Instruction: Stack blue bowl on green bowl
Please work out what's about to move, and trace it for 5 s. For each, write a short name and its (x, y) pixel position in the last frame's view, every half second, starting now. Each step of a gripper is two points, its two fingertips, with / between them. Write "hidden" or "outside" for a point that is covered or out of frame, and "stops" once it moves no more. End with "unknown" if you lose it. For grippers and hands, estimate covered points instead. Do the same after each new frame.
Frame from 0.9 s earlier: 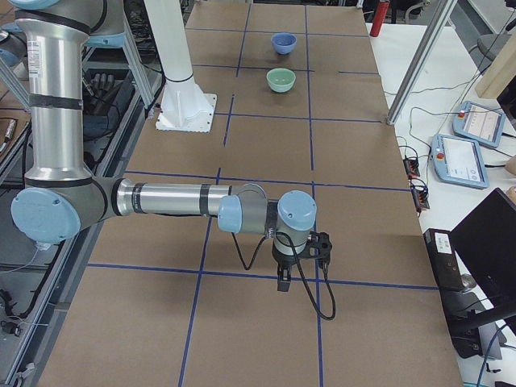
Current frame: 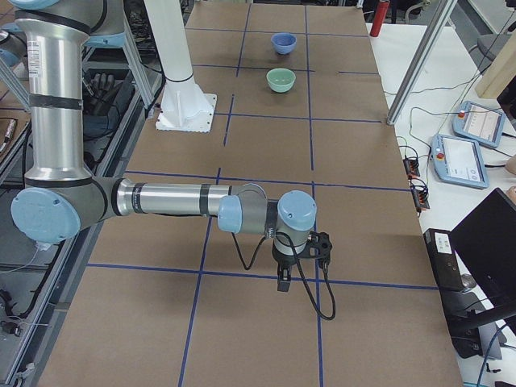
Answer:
blue bowl: (283, 43) (283, 43) (283, 43) (283, 43) (283, 43) (283, 43) (284, 44) (283, 47) (283, 51) (283, 57) (284, 68)
left gripper: outside outside (288, 13)/(287, 10) (287, 21)/(286, 18) (286, 30)/(285, 26) (285, 37)/(284, 33) (284, 36)/(284, 34) (282, 40)/(281, 38) (280, 43)/(279, 41) (279, 49)/(277, 47) (279, 60)/(277, 58)

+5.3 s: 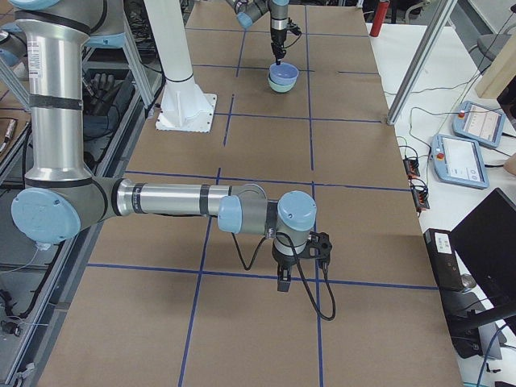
left gripper: (279, 65)/(277, 64) (280, 65)/(276, 61) (281, 64)/(276, 59) (283, 55)/(276, 49) (284, 27)/(278, 20) (285, 10)/(279, 2) outside outside outside outside outside

